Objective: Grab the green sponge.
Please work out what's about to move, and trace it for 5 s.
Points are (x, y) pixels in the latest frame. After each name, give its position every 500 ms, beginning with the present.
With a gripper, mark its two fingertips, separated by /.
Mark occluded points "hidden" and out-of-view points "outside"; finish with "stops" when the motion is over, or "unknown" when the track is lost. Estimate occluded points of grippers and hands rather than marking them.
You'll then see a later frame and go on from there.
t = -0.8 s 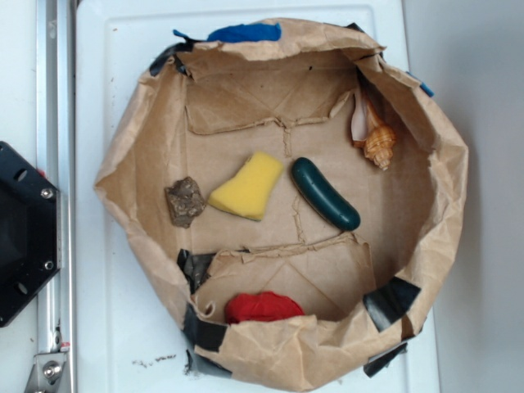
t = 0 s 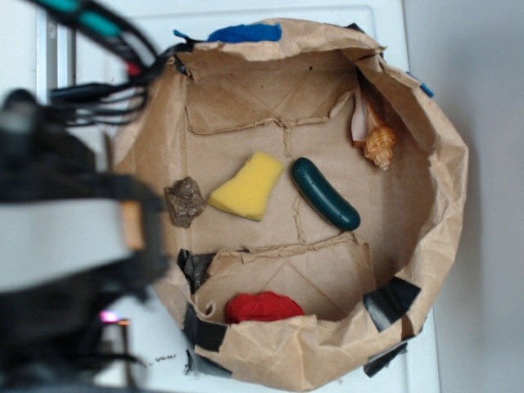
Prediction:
yellow and green sponge: (248, 187) (248, 187) (248, 187) (248, 187) (248, 187) (230, 196) (236, 208) (240, 213) stops
black robot gripper: outside outside (221, 258)/(230, 176) (263, 239)/(270, 166) (305, 219)/(309, 156) (273, 226)/(273, 167) (264, 219)/(258, 155) (268, 205)/(246, 144) (269, 201)/(245, 144) (268, 204)/(244, 146) (266, 211)/(239, 151)

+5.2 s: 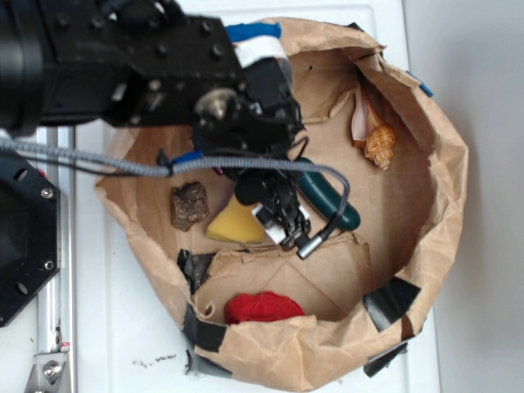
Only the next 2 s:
yellow and green sponge: (240, 213) (240, 213) (232, 197) (230, 203) (226, 203)
black robot gripper: (264, 215)/(235, 154) (258, 225)/(230, 165) (259, 218)/(240, 174) (254, 214)/(241, 183) (249, 210)/(237, 181)

